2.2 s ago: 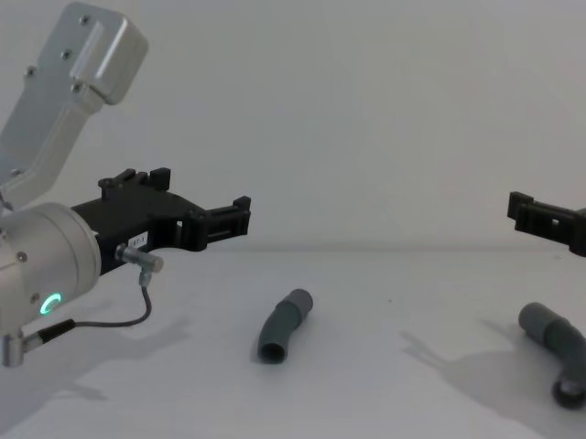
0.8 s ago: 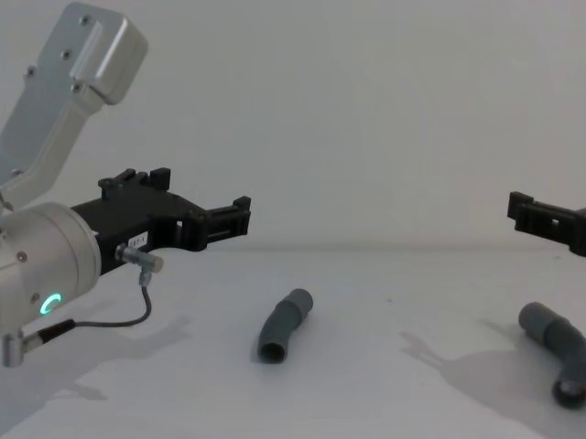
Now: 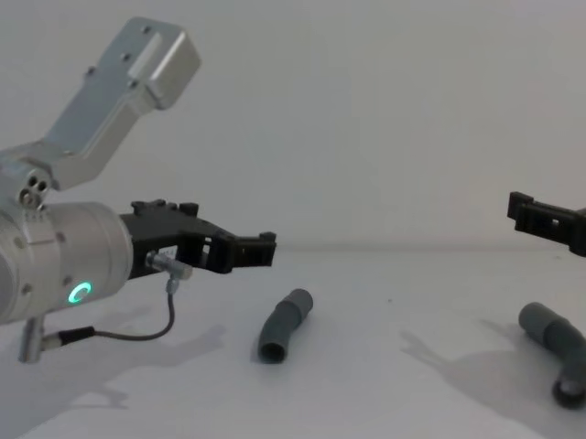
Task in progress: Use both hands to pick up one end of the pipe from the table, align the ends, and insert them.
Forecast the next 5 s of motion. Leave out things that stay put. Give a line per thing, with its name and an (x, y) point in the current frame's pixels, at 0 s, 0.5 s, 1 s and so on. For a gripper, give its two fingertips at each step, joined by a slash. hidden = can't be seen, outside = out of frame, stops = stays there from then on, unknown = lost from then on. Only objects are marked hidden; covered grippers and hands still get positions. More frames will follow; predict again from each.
gray hose with white connector: (287, 321) (287, 321) (287, 321) (284, 318) (274, 312) stops
left gripper: (270, 249)/(190, 217) (286, 276)/(209, 246) (296, 296)/(222, 270) (299, 306)/(230, 281) (305, 315)/(237, 288) (307, 316)/(240, 290) (309, 313)/(243, 289) (312, 315)/(249, 291) (307, 315)/(261, 297) (298, 313)/(274, 303) (298, 313)/(275, 304)
right gripper: (516, 209)/(584, 197) (516, 209)/(584, 197) (516, 209)/(584, 197) (516, 209)/(584, 197) (516, 209)/(584, 197) (516, 209)/(584, 197) (516, 209)/(584, 197) (516, 209)/(584, 197) (516, 209)/(584, 197) (515, 210)/(584, 198) (516, 230)/(584, 217)

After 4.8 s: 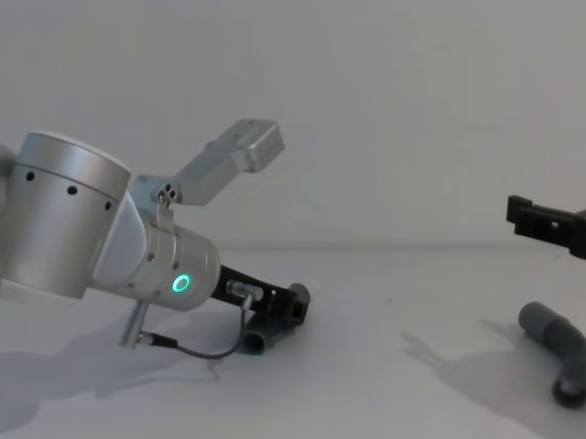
gray hose with white connector: (277, 314) (277, 314) (277, 314) (277, 314) (277, 314) (277, 314) (277, 314) (277, 314) (277, 314) (277, 314) (272, 296)
gray corrugated hose: (564, 348) (564, 348) (564, 348) (564, 348) (564, 348) (564, 348) (564, 348) (564, 348) (568, 348) (569, 348) (549, 326)
left gripper: (298, 313)/(275, 304) (298, 313)/(275, 304) (298, 313)/(275, 304) (298, 313)/(275, 304) (298, 313)/(275, 304) (298, 313)/(275, 304) (298, 313)/(275, 304) (298, 313)/(275, 304) (298, 313)/(275, 304) (298, 313)/(275, 304) (297, 297)/(275, 285)
right gripper: (514, 212)/(584, 200) (518, 257)/(584, 242) (522, 296)/(584, 279) (522, 314)/(584, 294) (523, 331)/(584, 309) (525, 340)/(584, 317) (526, 346)/(584, 323) (532, 350)/(584, 328) (548, 352)/(584, 335) (559, 351)/(582, 338) (541, 329)/(561, 316)

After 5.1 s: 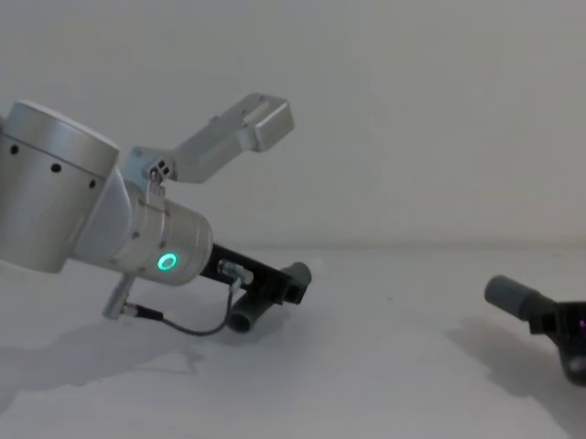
gray hose with white connector: (271, 292) (257, 259) (267, 242) (277, 226) (289, 217) (302, 210) (316, 208) (329, 207) (339, 207) (345, 210) (348, 220)
gray corrugated hose: (544, 321) (518, 268) (510, 240) (503, 212) (511, 218) (518, 223) (522, 228) stops
left gripper: (297, 293)/(275, 281) (287, 263)/(268, 246) (297, 249)/(279, 229) (307, 235)/(290, 211) (317, 228)/(303, 203) (329, 223)/(317, 195) (343, 222)/(332, 193) (355, 221)/(344, 192) (364, 220)/(353, 191) (370, 224)/(359, 195) (372, 233)/(363, 203)
right gripper: (536, 324)/(556, 310) (503, 269)/(526, 258) (494, 241)/(517, 231) (485, 214)/(508, 204) (497, 223)/(518, 212) (508, 231)/(527, 219) (512, 236)/(531, 223) stops

